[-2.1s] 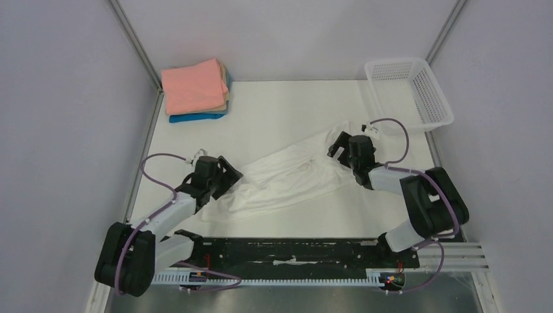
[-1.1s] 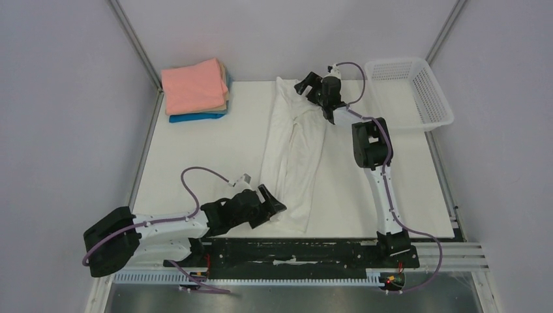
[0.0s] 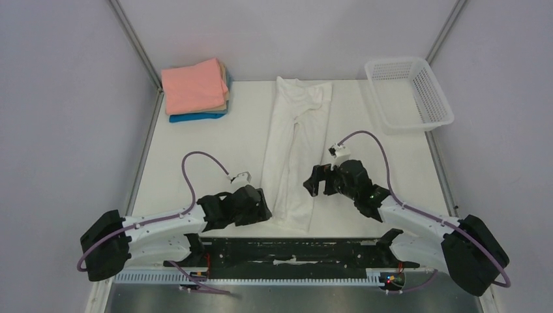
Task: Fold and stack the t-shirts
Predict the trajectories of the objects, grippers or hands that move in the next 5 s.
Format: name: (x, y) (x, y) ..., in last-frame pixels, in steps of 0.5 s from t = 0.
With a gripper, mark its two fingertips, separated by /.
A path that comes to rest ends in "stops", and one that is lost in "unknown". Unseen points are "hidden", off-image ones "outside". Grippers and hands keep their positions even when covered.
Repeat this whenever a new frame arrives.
white t-shirt: (296, 154) (295, 154) (295, 156) (295, 157) (296, 152) (297, 143) (297, 134) stops
robot's left gripper: (253, 218)/(270, 214) (263, 218)/(263, 218) (261, 219)/(261, 219) (262, 227)/(262, 227) (274, 191)/(274, 191) (275, 156)/(275, 156) (277, 141)/(277, 141) (274, 138)/(287, 135) (261, 151)/(278, 147) (254, 173)/(271, 169) (264, 170)/(269, 168)
robot's right gripper: (304, 183)/(324, 177) (298, 236)/(316, 221) (300, 230)/(310, 223) (304, 237)/(304, 237) (311, 200)/(311, 200) (316, 165)/(317, 165) (318, 150)/(318, 150) (316, 141)/(326, 141) (309, 153)/(331, 150) (305, 177)/(323, 174) (310, 177)/(327, 177)

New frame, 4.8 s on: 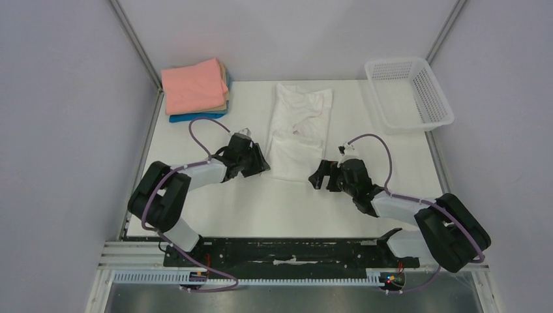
white t-shirt: (297, 134) (298, 134) (301, 140) (290, 165) (284, 167) (283, 152) (281, 149) (282, 147) (283, 144) stops
robot's left gripper: (260, 171)/(269, 167) (270, 170)/(271, 169) (272, 176)/(272, 176) (269, 199)/(269, 199) (261, 199)/(261, 199) (256, 159)/(256, 159) (254, 131)/(254, 131) (260, 123)/(260, 123) (251, 117)/(265, 107) (270, 120)/(284, 112) (267, 124)/(281, 116)
robot's right gripper: (310, 178)/(329, 179) (312, 181)/(318, 181) (315, 187)/(316, 187) (312, 215)/(312, 214) (310, 203)/(310, 203) (310, 162)/(310, 162) (309, 136)/(309, 136) (310, 131)/(311, 131) (305, 128)/(323, 127) (292, 127)/(305, 123) (287, 121)/(302, 121)

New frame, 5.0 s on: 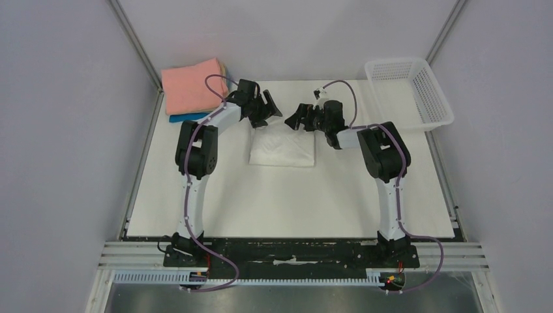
white t-shirt: (283, 143) (284, 144) (284, 144) (284, 144) (284, 139) (264, 115) (231, 86) (223, 72) (209, 69) (195, 80) (194, 81)
robot's left gripper: (267, 124)/(281, 116) (259, 126)/(274, 117) (249, 144)/(266, 137) (257, 146)/(269, 142) (266, 137)/(266, 137) (245, 103)/(245, 103) (228, 71)/(228, 71) (219, 58)/(219, 58) (199, 55)/(199, 55) (174, 68)/(188, 65) (174, 80)/(191, 74)
robot's right gripper: (287, 121)/(302, 121) (300, 119)/(319, 117) (320, 156)/(340, 150) (329, 159)/(350, 152) (334, 164)/(355, 158) (335, 162)/(357, 158) stops

